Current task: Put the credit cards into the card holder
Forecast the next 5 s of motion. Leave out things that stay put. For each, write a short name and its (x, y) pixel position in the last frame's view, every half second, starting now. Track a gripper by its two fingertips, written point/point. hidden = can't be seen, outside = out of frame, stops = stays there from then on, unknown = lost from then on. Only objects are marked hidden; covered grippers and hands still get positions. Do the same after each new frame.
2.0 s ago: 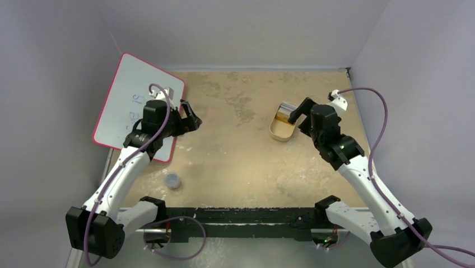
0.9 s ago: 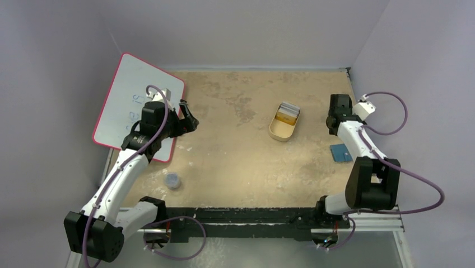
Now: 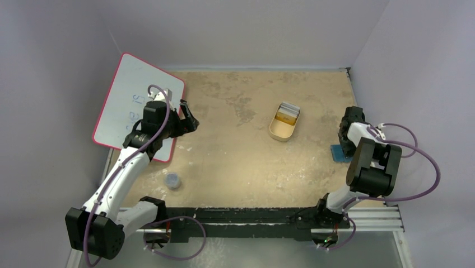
blue card holder: (341, 153) (341, 155) (341, 158) (340, 159) (340, 159) (341, 159) (341, 158) (341, 158) (339, 157) (305, 155) (268, 159)
robot's right gripper: (346, 144)/(350, 157) (346, 148)/(349, 159) (347, 153)/(349, 163) (346, 155)/(349, 168) (347, 162)/(347, 166) (338, 149)/(338, 149) (338, 133)/(345, 148) (352, 145)/(358, 165) (341, 150)/(349, 166) (306, 142)/(313, 151) (262, 152)/(272, 158)

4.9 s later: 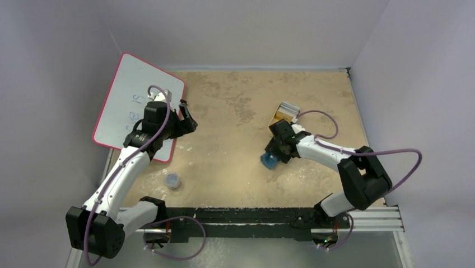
blue card holder: (270, 159) (254, 157) (257, 157) (257, 157) (250, 154) (242, 150) (236, 152) (233, 152) (235, 151) (239, 150) (242, 150)
robot's left gripper: (179, 129)/(196, 124) (193, 142)/(205, 136) (193, 143)/(205, 137) (192, 144)/(204, 139) (191, 145)/(203, 139) (187, 141)/(200, 136) (195, 146)/(205, 142) (204, 145)/(213, 140) (205, 148)/(213, 143) (217, 149)/(226, 143) (225, 148)/(234, 143)
robot's right gripper: (268, 152)/(278, 158) (244, 151)/(255, 151) (248, 148)/(265, 147) (254, 152)/(265, 152) (265, 152)/(267, 152) (251, 140)/(251, 140) (239, 146)/(239, 146) (233, 144)/(233, 144) (248, 142)/(248, 142) (261, 146)/(261, 146) (262, 148)/(262, 148)

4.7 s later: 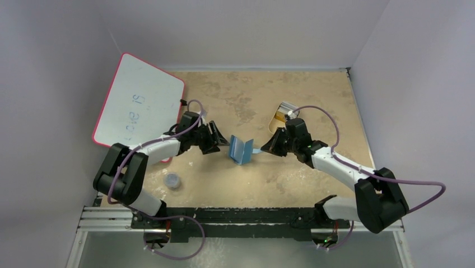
robot's left gripper: (220, 149)/(229, 144) (228, 149)/(236, 145) (229, 147)/(233, 146) (227, 149)/(229, 149) (228, 148)/(229, 148) (227, 152)/(228, 151) (227, 153)/(227, 153) stops
robot's right gripper: (262, 148)/(262, 148) (262, 149)/(262, 149) (262, 148)/(262, 148) (264, 145)/(266, 146) (242, 147)/(248, 149) (235, 151)/(242, 153) (232, 154)/(242, 155) (231, 155)/(243, 157) (233, 156)/(245, 157) (245, 155)/(258, 156) (251, 151)/(259, 152)

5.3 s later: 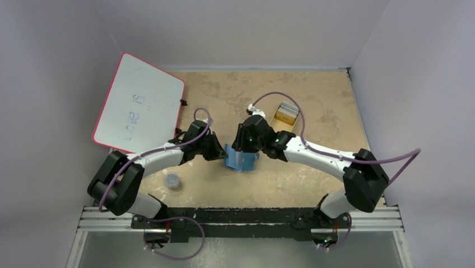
robot's right gripper: (234, 146)/(240, 146) (226, 151)/(232, 151) (235, 154)/(239, 154) (238, 155)/(242, 155) (239, 156)/(243, 156) (245, 154)/(250, 154) (231, 150)/(236, 150) (236, 157)/(243, 157) (235, 157)/(243, 157) (237, 156)/(244, 156) (245, 155)/(252, 156)

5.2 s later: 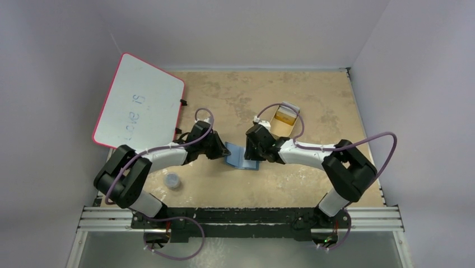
gold credit card with black stripe: (284, 118) (284, 118) (284, 118) (284, 118) (284, 118) (284, 118) (284, 118) (285, 117) hidden (258, 123) (246, 142)
robot's right gripper: (246, 155)/(253, 155) (257, 133)/(266, 132) (281, 110)/(294, 108) (287, 111)/(296, 106) (284, 112)/(294, 105) (285, 115)/(294, 108) (285, 114)/(295, 107) (289, 112)/(294, 108) (290, 109)/(290, 109) (274, 109)/(274, 109) (248, 141)/(248, 141)

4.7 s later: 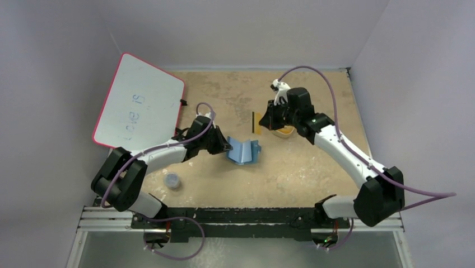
gold credit card with black stripe: (258, 123) (248, 147) (253, 151) (252, 151) (250, 153) (249, 153) (244, 153) (243, 154) (243, 154) (242, 157) (240, 160)
robot's left gripper: (231, 148)/(232, 148) (231, 150)/(233, 149) (227, 152)/(228, 151) (225, 157)/(226, 157) (228, 155)/(228, 155) (229, 154)/(230, 154) (231, 154)/(231, 153) (232, 154)/(232, 154) (232, 155)/(232, 155) (231, 159)/(231, 159) (229, 162)/(229, 162)
robot's right gripper: (260, 122)/(260, 122) (248, 149)/(248, 149) (256, 148)/(256, 148) (254, 149)/(254, 149) (254, 150)/(254, 150) (253, 151)/(253, 151) (247, 150)/(247, 150) (246, 148)/(251, 149) (245, 149)/(247, 150) (247, 139)/(251, 139) (270, 106)/(276, 104)

